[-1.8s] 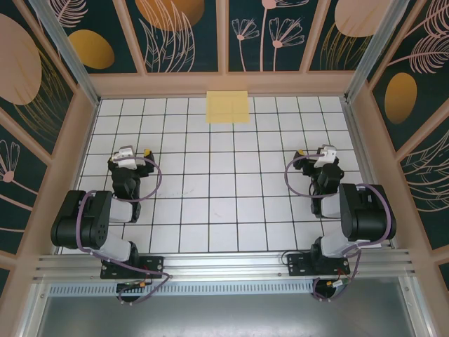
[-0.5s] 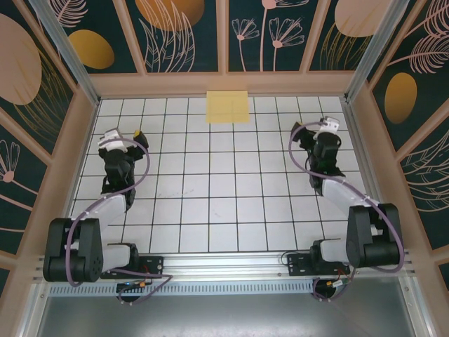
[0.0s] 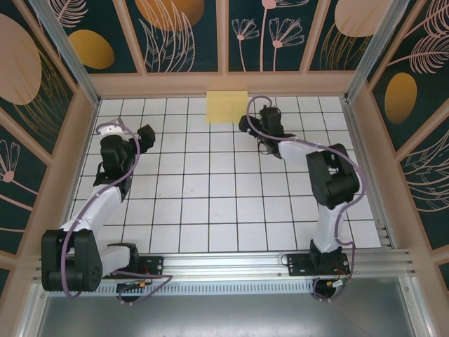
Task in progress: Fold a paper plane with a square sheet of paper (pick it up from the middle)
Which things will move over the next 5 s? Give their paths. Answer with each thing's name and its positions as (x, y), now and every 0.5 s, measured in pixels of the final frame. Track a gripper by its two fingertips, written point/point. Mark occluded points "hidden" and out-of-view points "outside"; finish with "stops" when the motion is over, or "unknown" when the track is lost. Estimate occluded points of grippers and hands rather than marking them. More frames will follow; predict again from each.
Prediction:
yellow paper sheet: (227, 107) (227, 107) (228, 107) (232, 119) (242, 142) (248, 158) (249, 168) (250, 177) stops
robot's left gripper: (125, 136)/(146, 127) (134, 142)/(154, 133) (138, 142)/(157, 132) (140, 142)/(159, 133) (143, 143)/(161, 133) (146, 146)/(162, 134) (147, 149)/(163, 137) (151, 154)/(166, 141) (152, 156)/(167, 143) (153, 156)/(168, 143) (154, 152)/(168, 139)
robot's right gripper: (245, 121)/(264, 128) (230, 118)/(241, 122) (232, 113)/(242, 117) (237, 119)/(247, 121) (253, 157)/(264, 158) (241, 145)/(257, 146) (237, 156)/(253, 156) (240, 170)/(262, 170) (238, 174)/(261, 173) (242, 173)/(260, 173) (247, 172)/(256, 172)

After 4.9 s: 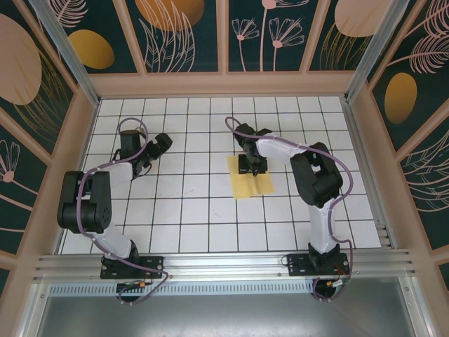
yellow paper sheet: (250, 176) (244, 172) (238, 168) (244, 171) (247, 172) (250, 173) stops
robot's left gripper: (154, 154)/(168, 141) (168, 154)/(181, 142) (192, 158)/(203, 149) (198, 157)/(209, 149) (202, 155)/(213, 147) (216, 157)/(225, 151) (221, 157)/(230, 152) (228, 157)/(235, 153) (233, 160)/(239, 157) stops
robot's right gripper: (245, 172)/(257, 172) (231, 164)/(237, 166) (235, 164)/(240, 167) (244, 166)/(255, 171) (250, 165)/(263, 169) (254, 168)/(265, 170) (254, 168)/(266, 172) stops

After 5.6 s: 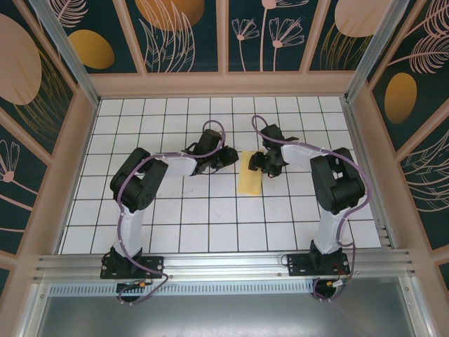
robot's left gripper: (233, 159)/(237, 157) (241, 160)/(243, 159) (245, 164)/(245, 164) stops
robot's right gripper: (253, 171)/(267, 174) (253, 171)/(267, 174) (253, 171)/(267, 174) (253, 171)/(267, 174) (254, 164)/(268, 168) (251, 164)/(251, 164) (254, 171)/(254, 171) (266, 176)/(267, 176) (255, 164)/(256, 164) (265, 162)/(265, 162) (255, 157)/(255, 157)

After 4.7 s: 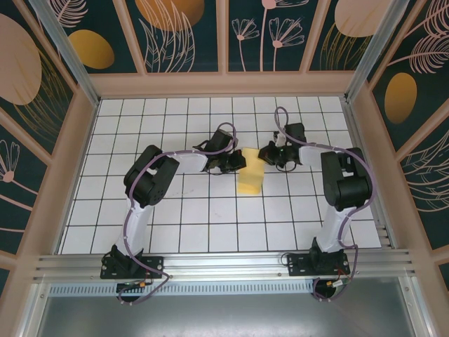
yellow paper sheet: (251, 171) (252, 172) (252, 172) (252, 172) (252, 172) (252, 172) (252, 172) (248, 167) (243, 162) (241, 160) (239, 162)
robot's left gripper: (243, 166)/(244, 166) (243, 166)/(244, 166) (243, 166)/(244, 166) (243, 166)/(244, 166) (243, 166)/(244, 166) (243, 166)/(244, 166) (243, 166)/(244, 166) (243, 166)/(244, 166) (233, 144)/(236, 143) (212, 158)/(215, 156) (214, 162)/(217, 160)
robot's right gripper: (258, 157)/(258, 157) (259, 156)/(259, 156) (266, 151)/(266, 151) (254, 175)/(254, 175) (256, 186)/(256, 186) (260, 185)/(260, 186) (255, 177)/(255, 177) (259, 191)/(259, 191) (245, 183)/(246, 183) (236, 154)/(236, 154) (244, 162)/(244, 162)

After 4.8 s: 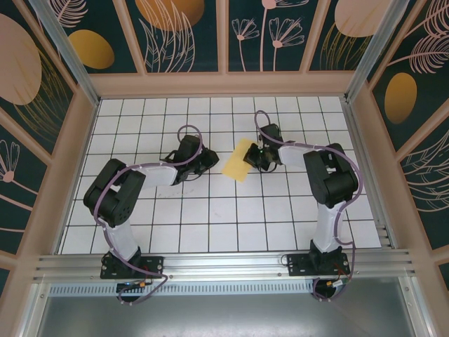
yellow paper sheet: (241, 160) (235, 165) (231, 168) stops
robot's left gripper: (214, 160)/(217, 158) (216, 171)/(217, 170) (227, 178)/(228, 178) (233, 178)/(233, 178) (231, 181)/(232, 181) (230, 181)/(231, 181) (230, 181)/(231, 181) (235, 175)/(235, 175) (238, 172)/(238, 172) (237, 177)/(237, 177) (231, 186)/(232, 186)
robot's right gripper: (246, 161)/(246, 161) (233, 171)/(233, 171) (240, 169)/(240, 169) (236, 171)/(237, 171) (237, 172)/(237, 172) (249, 159)/(249, 159) (250, 155)/(251, 156) (243, 164)/(243, 164) stops

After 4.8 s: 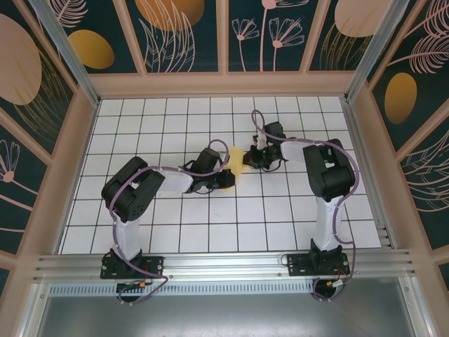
robot's left gripper: (234, 182)/(235, 182) (229, 190)/(229, 190) (222, 189)/(223, 189) (188, 166)/(196, 163) (184, 171)/(194, 165) (193, 170)/(203, 164) (211, 180)/(220, 175) (215, 185)/(223, 180) (216, 188)/(224, 183) stops
robot's right gripper: (243, 164)/(243, 164) (243, 164)/(244, 164) (243, 162)/(243, 162) (226, 165)/(227, 165) (220, 174)/(222, 174) (233, 166)/(240, 166) (238, 171)/(240, 172) (242, 185)/(243, 185) (236, 185)/(237, 185) (234, 167)/(239, 169) (237, 167)/(241, 168)

